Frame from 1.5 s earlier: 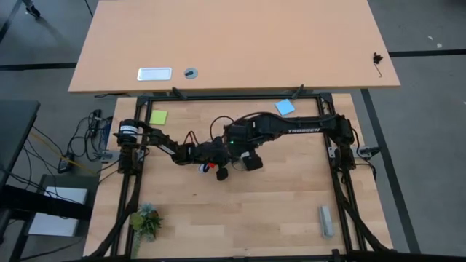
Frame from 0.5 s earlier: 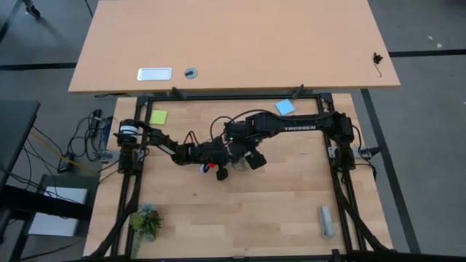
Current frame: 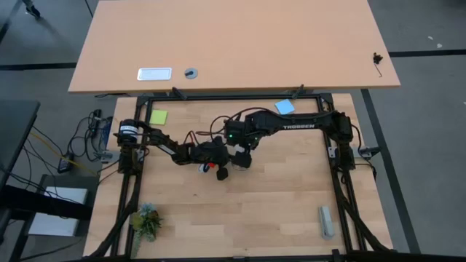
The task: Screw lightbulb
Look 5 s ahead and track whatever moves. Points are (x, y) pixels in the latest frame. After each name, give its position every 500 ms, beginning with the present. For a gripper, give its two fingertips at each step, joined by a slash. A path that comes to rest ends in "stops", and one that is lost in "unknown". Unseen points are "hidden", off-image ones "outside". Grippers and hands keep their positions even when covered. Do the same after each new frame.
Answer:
robot's right gripper: (240, 159)/(244, 145) (244, 158)/(235, 143) (248, 161)/(237, 147) (242, 159)/(242, 145) (241, 164)/(239, 148) (247, 158)/(239, 143) (250, 160)/(243, 145) (243, 158)/(238, 144) (244, 161)/(237, 147) (244, 161)/(238, 148) (238, 160)/(242, 146)

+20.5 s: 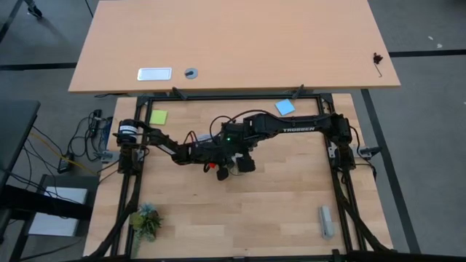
robot's right gripper: (237, 163)/(235, 150) (234, 161)/(236, 148) (240, 164)/(233, 150) (237, 163)/(236, 149) (233, 161)/(235, 147) (240, 162)/(234, 148) (233, 161)/(237, 149) (236, 156)/(239, 142) (240, 149)/(240, 145) (241, 146)/(241, 145) (248, 146)/(248, 146)

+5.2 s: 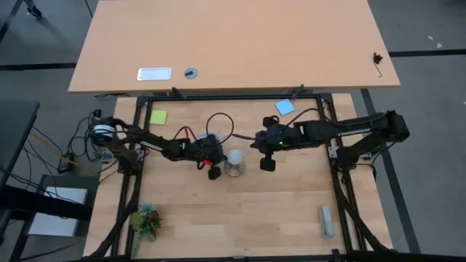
robot's left gripper: (228, 159)/(228, 159) (229, 161)/(229, 161) (233, 164)/(233, 164) (225, 166)/(225, 166) (210, 161)/(210, 161) (206, 161)/(206, 161) (206, 161)/(206, 161) (206, 158)/(206, 158) (206, 156)/(206, 156) (207, 157)/(207, 157) (216, 156)/(217, 160)
robot's right gripper: (251, 146)/(251, 146) (257, 147)/(257, 147) (259, 148)/(259, 148) (257, 149)/(257, 149) (258, 151)/(258, 151) (261, 153)/(261, 153) (259, 153)/(259, 153) (258, 152)/(258, 151) stops

